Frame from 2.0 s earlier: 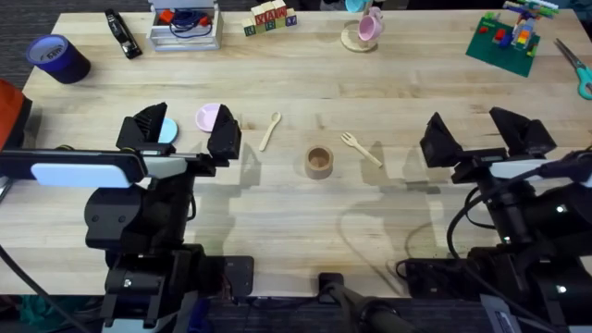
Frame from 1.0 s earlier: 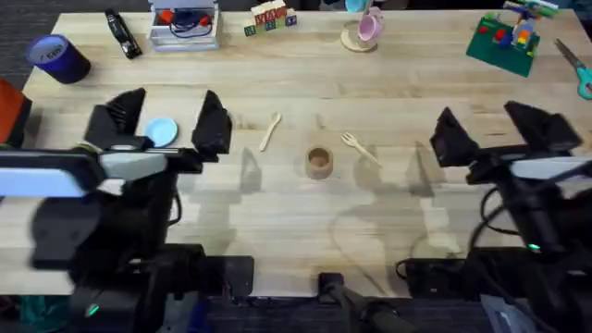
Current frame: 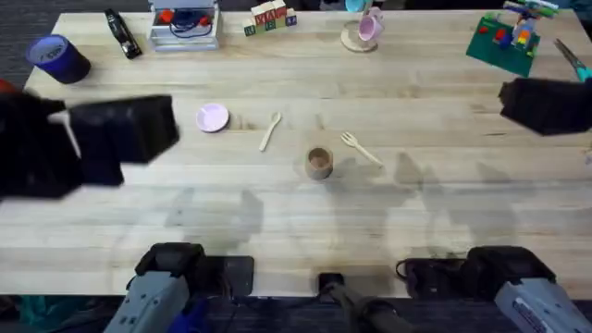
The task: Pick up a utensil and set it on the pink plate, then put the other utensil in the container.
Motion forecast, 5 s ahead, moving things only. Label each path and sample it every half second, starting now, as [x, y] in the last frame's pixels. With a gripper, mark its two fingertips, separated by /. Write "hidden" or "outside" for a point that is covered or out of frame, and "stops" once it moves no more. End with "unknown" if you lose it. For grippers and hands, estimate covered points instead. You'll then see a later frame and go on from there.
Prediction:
robot's left gripper: [62, 101]/[154, 104] [96, 74]/[177, 73] [130, 79]/[200, 80] [189, 74]/[248, 86] [228, 91]/[275, 104] [240, 111]/[281, 121] [245, 115]/[284, 125] [252, 118]/[289, 129] [254, 115]/[291, 126] [256, 119]/[292, 130] [256, 122]/[291, 132]
robot's right gripper: [510, 83]/[587, 79] [520, 75]/outside [524, 63]/outside stops

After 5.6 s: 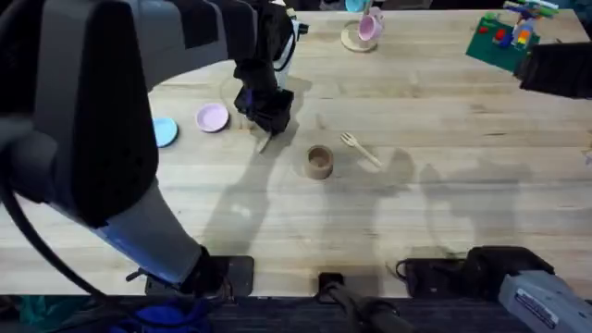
wooden spoon: [269, 133] [243, 126] [217, 118] [204, 114] [212, 114] [203, 113] [208, 122] stops
robot's left gripper: [272, 130]/[272, 130] [262, 124]/[262, 124] [218, 114]/[218, 114] [202, 104]/[202, 104] [212, 108]/[212, 108] [204, 106]/[204, 106] [206, 113]/[211, 112] [196, 113]/[221, 112] [194, 114]/[227, 111] [170, 95]/[217, 92] [154, 85]/[210, 82]

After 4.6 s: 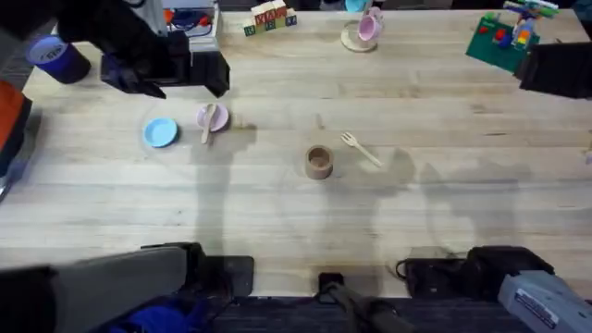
robot's left gripper: [166, 94]/[215, 91] [153, 80]/[211, 78] [132, 78]/[199, 78] [171, 98]/[226, 130] [182, 109]/[228, 155] [201, 119]/[232, 181] [207, 120]/[234, 185] [215, 120]/[242, 187] stops
robot's right gripper: [525, 62]/outside [525, 62]/outside [528, 54]/outside [528, 53]/outside [523, 68]/outside [478, 104]/[539, 88] [438, 112]/[486, 95] [407, 136]/[446, 118] [385, 151]/[416, 126] [366, 152]/[392, 126] [359, 152]/[385, 127]

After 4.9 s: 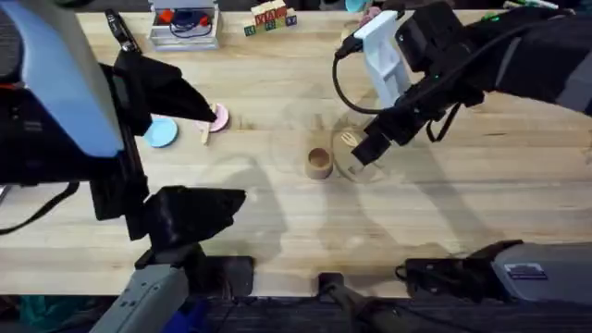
wooden fork: [361, 149] [361, 149] [360, 149] [359, 149] [361, 147] [365, 145] [371, 141] [383, 132] [391, 127] [386, 124] [381, 120]
robot's right gripper: [360, 153]/[386, 127] [355, 154]/[380, 129] [351, 152]/[376, 128] [348, 155]/[372, 129] [348, 154]/[371, 129] [358, 139]/[358, 138] [367, 147]/[367, 147] [373, 122]/[373, 122] [390, 115]/[390, 115] [407, 139]/[407, 139] [398, 114]/[398, 114]

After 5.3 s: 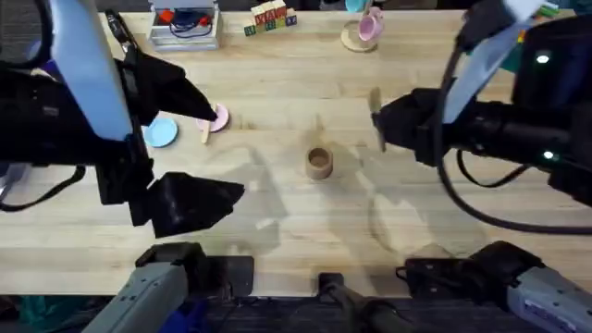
wooden fork: [378, 118] [367, 118] [355, 122] [342, 133] [329, 141] [323, 144] [318, 148] [317, 149] [317, 153] [316, 159] [316, 165]
robot's right gripper: [375, 113]/[376, 113] [366, 106]/[366, 106] [354, 119]/[354, 119] [347, 129]/[347, 128] [332, 136]/[332, 135] [323, 139]/[323, 139] [319, 142]/[319, 142] [318, 144]/[318, 144] [316, 151]/[315, 148] [321, 171]/[309, 130] [318, 156]/[309, 125]

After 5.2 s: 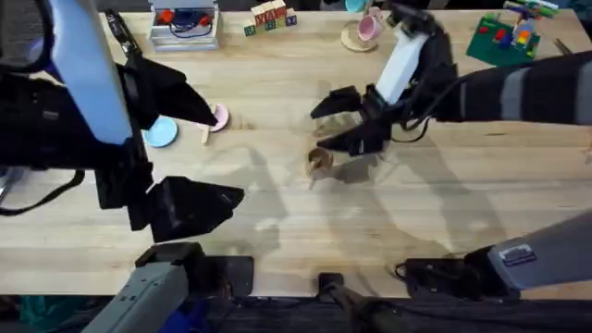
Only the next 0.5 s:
robot's right gripper: [319, 140]/[313, 115] [329, 124]/[340, 97]

